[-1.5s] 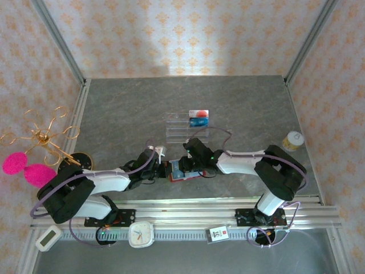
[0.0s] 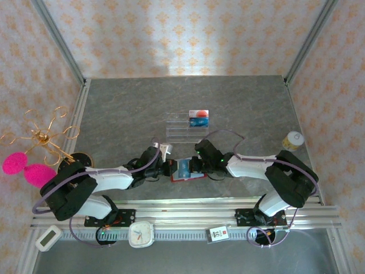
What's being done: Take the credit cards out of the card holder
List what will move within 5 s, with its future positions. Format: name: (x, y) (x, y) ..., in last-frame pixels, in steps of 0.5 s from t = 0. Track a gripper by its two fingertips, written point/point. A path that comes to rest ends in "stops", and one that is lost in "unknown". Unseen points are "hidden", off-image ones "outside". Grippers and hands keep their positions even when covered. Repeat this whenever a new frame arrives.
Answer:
blue credit card: (184, 168) (190, 163) (196, 157) (198, 149) (194, 137) (193, 132) (197, 122) (201, 115) (200, 119) stops
robot's left gripper: (178, 164)/(178, 164) (180, 167)/(180, 167) (181, 166)/(181, 166) (183, 141)/(186, 142) (186, 138)/(188, 139) (186, 137)/(187, 137) (189, 129)/(189, 129) (197, 111)/(197, 111) (197, 115)/(197, 115) stops
robot's right gripper: (190, 166)/(191, 166) (188, 165)/(192, 166) (198, 162)/(198, 162) (202, 144)/(202, 144) (197, 135)/(197, 135) (197, 133)/(197, 133) (208, 132)/(211, 133) (223, 134)/(226, 135) (226, 135)/(229, 137) stops

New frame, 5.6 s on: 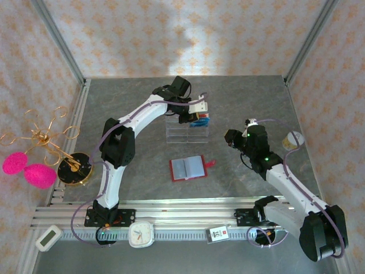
robot's left gripper: (197, 118)/(197, 118) (197, 117)/(197, 119) (196, 102)/(198, 106) (180, 121)/(184, 123) (173, 130)/(177, 132) (170, 133)/(175, 135) (161, 135)/(167, 136) (157, 140)/(163, 140) (168, 156)/(168, 156) (185, 162)/(185, 162) (192, 164)/(192, 164)
robot's right gripper: (227, 133)/(231, 134) (225, 132)/(231, 135) (211, 141)/(217, 142) (202, 133)/(203, 134) (200, 123)/(200, 123) (194, 122)/(200, 123) (173, 157)/(182, 154) (176, 168)/(181, 165) (181, 164)/(181, 164) (187, 160)/(193, 159) (198, 157)/(203, 157)

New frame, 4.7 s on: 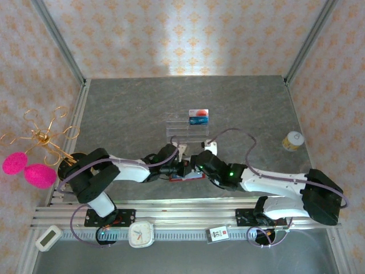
blue credit card: (177, 170) (177, 170) (177, 170) (178, 170) (179, 169) (182, 169) (183, 169) (184, 169) (188, 166) (199, 156) (195, 137)
robot's left gripper: (193, 167)/(193, 167) (181, 158)/(181, 158) (172, 166)/(172, 166) (172, 167)/(172, 167) (173, 166)/(173, 166) (173, 166)/(173, 166) (179, 166)/(179, 166) (180, 168)/(180, 168) (180, 168)/(180, 168) (180, 155)/(183, 156) (180, 135)/(182, 136)
robot's right gripper: (193, 157)/(199, 157) (192, 159)/(196, 159) (180, 165)/(182, 165) (182, 166)/(184, 166) (183, 166)/(183, 166) (188, 166)/(188, 166) (189, 166)/(189, 166) (187, 166)/(190, 167) (192, 165)/(192, 165) (203, 152)/(203, 152) (200, 131)/(200, 131)

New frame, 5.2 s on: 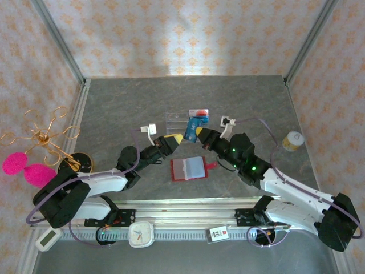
blue credit card: (193, 130) (191, 130) (190, 131) (197, 121) stops
robot's left gripper: (180, 135)/(182, 136) (180, 134)/(181, 134) (181, 133)/(181, 133) (194, 116)/(194, 116) (195, 120)/(195, 120) (198, 120)/(198, 120) (198, 118)/(198, 118) (199, 119)/(199, 119) (198, 118)/(199, 119) (197, 111)/(198, 115) (170, 104)/(185, 116)
robot's right gripper: (198, 129)/(198, 129) (193, 127)/(193, 127) (190, 132)/(190, 132) (219, 132)/(219, 132) (225, 135)/(225, 135) (229, 130)/(229, 130) (229, 128)/(229, 128) (229, 128)/(229, 128) (228, 128)/(228, 128) (223, 127)/(230, 130) (223, 125)/(238, 133)

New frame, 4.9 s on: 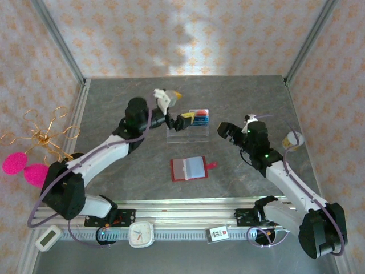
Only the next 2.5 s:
robot's left gripper: (181, 96)/(194, 112) (109, 107)/(130, 103) (106, 128)/(127, 125) (100, 129)/(120, 124) stops
robot's right gripper: (221, 126)/(235, 132) (233, 124)/(247, 135) (246, 121)/(260, 133) (255, 123)/(275, 132) (253, 124)/(272, 131) (253, 123)/(272, 130)

